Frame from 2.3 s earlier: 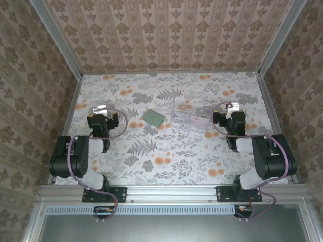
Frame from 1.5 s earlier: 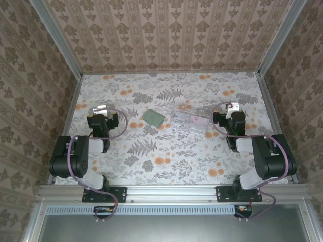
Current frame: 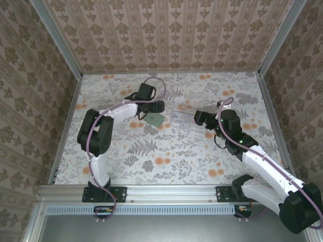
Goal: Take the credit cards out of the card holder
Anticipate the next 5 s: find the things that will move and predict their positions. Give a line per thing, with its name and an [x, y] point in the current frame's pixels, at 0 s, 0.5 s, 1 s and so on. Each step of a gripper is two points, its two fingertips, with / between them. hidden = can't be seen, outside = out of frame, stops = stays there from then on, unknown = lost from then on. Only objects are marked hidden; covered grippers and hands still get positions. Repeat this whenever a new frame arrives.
green card holder: [153, 118] [155, 125] [157, 132] [157, 133] [157, 134] [157, 134] [157, 134] [156, 138] [156, 141] [156, 143] [155, 146]
robot's left gripper: [148, 107]/[161, 107] [150, 111]/[159, 111] [147, 135]/[157, 135] [131, 139]/[147, 135] [114, 145]/[130, 138] [115, 146]/[131, 139] [115, 146]/[132, 140] [125, 144]/[134, 140] [143, 143]/[143, 143] [149, 148]/[149, 148] [148, 148]/[148, 148]
robot's right gripper: [198, 112]/[214, 115] [193, 116]/[209, 117] [179, 122]/[196, 119] [162, 130]/[177, 124] [157, 132]/[165, 128] [157, 135]/[163, 131] [159, 132]/[159, 132] [156, 135]/[157, 135] [155, 142]/[155, 142] [155, 144]/[155, 143] [159, 141]/[159, 141]

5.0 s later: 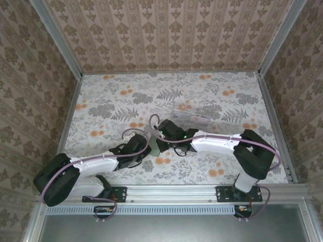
robot's left gripper: [148, 148]/[148, 148] [146, 147]/[146, 147] [129, 149]/[133, 145] [127, 151]/[132, 146] [128, 151]/[134, 147] [141, 148]/[142, 146] [151, 144]/[151, 144] [152, 143]/[152, 143] [151, 143]/[151, 143] [137, 142]/[138, 142] [132, 147]/[133, 146]
robot's right gripper: [159, 141]/[159, 141] [161, 141]/[165, 139] [151, 143]/[157, 139] [154, 147]/[160, 142] [156, 144]/[157, 143] [156, 144]/[156, 144] [158, 145]/[158, 145] [160, 145]/[161, 145] [160, 144]/[162, 144] [166, 144]/[167, 144] [155, 136]/[158, 135]

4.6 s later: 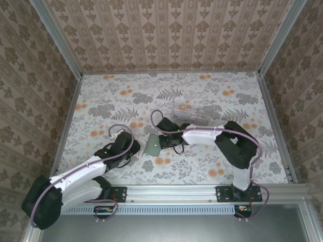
robot's left gripper: [135, 145]/[137, 144] [129, 147]/[132, 145] [120, 147]/[127, 141] [121, 147]/[128, 141] [121, 148]/[128, 142] [122, 148]/[129, 142] [139, 148]/[139, 148] [143, 147]/[143, 147] [144, 146]/[144, 146] [131, 140]/[139, 135] [129, 144]/[137, 139]
robot's right gripper: [164, 143]/[165, 143] [155, 136]/[160, 135] [146, 140]/[151, 137] [148, 143]/[153, 141] [148, 144]/[153, 141] [150, 142]/[150, 142] [149, 144]/[149, 144] [149, 143]/[149, 143] [159, 138]/[159, 138] [158, 132]/[158, 132] [161, 130]/[161, 130]

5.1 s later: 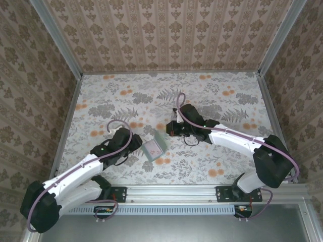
green card holder: [154, 147] [162, 148] [166, 149] [166, 149] [168, 149] [170, 151] stops
pink credit card: [153, 149] [158, 149] [160, 148] [160, 148] [162, 149] [164, 151] [165, 151] [167, 151] [171, 150] [179, 147] hidden
robot's left gripper: [129, 145]/[138, 140] [135, 144]/[144, 141] [144, 141]/[151, 139] [147, 143]/[152, 142] [151, 148]/[154, 147] [153, 151]/[156, 150] [157, 149]/[159, 149] [159, 148]/[159, 148] [159, 148]/[159, 148] [159, 148]/[159, 148] [154, 144]/[160, 144]
robot's right gripper: [166, 129]/[167, 129] [187, 146]/[188, 146] [182, 139]/[189, 138] [170, 135]/[175, 134] [169, 144]/[173, 144] [173, 147]/[175, 147] [170, 148]/[172, 149] [170, 150]/[171, 150] [174, 149]/[175, 149] [184, 146]/[184, 146] [191, 135]/[192, 135]

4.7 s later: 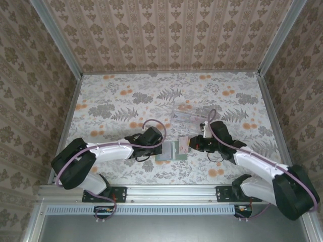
robot's left gripper: [158, 148]/[158, 148] [147, 138]/[162, 137] [133, 142]/[148, 140] [128, 145]/[143, 143] [128, 146]/[143, 144] [127, 146]/[142, 144] [126, 147]/[141, 144] [126, 147]/[141, 145] [126, 148]/[140, 146] [126, 148]/[140, 145] [137, 147]/[150, 145]
robot's right gripper: [188, 143]/[188, 143] [190, 131]/[190, 131] [184, 126]/[185, 126] [192, 122]/[192, 122] [194, 122]/[194, 122] [198, 122]/[198, 122] [198, 124]/[198, 122] [198, 124]/[199, 120] [200, 118]/[202, 114] [199, 115]/[202, 110] [187, 133]/[191, 130]

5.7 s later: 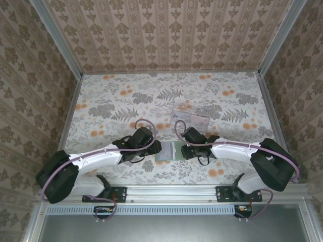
robot's left gripper: [153, 148]/[159, 146] [155, 150]/[161, 149] [157, 150]/[163, 149] [159, 148]/[165, 147] [171, 147]/[177, 147] [168, 144]/[174, 144] [155, 148]/[155, 148] stops
robot's right gripper: [184, 152]/[187, 151] [181, 153]/[183, 152] [180, 153]/[183, 152] [180, 153]/[183, 152] [181, 151]/[184, 150] [183, 145]/[187, 144] [168, 149]/[171, 150] [166, 151]/[168, 152] stops

